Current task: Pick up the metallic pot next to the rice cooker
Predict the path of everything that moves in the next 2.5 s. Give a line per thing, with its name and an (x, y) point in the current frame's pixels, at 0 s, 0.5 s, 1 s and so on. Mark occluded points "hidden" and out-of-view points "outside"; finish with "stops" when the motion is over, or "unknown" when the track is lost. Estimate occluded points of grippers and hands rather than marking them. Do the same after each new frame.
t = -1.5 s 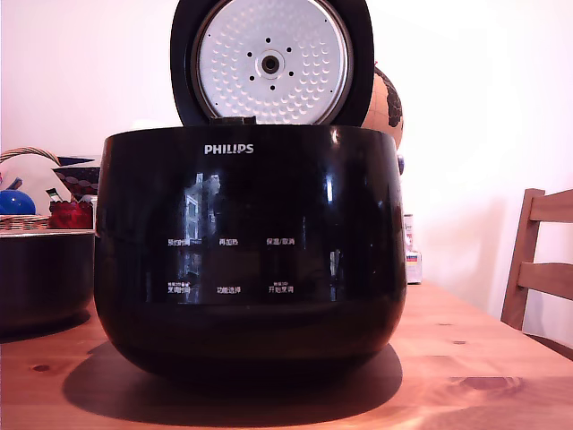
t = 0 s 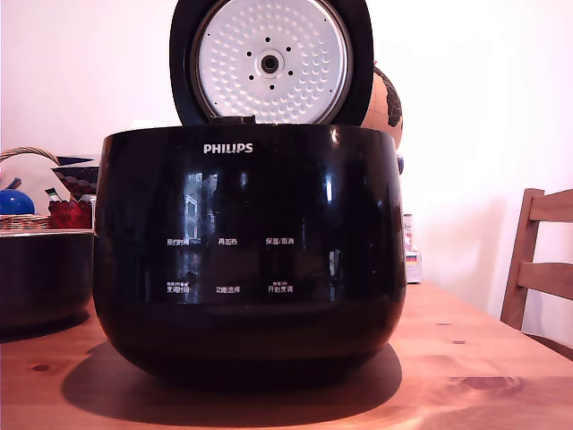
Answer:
dark metallic pot: (32, 282) (32, 282) (32, 282) (11, 275) (20, 226) (27, 187)

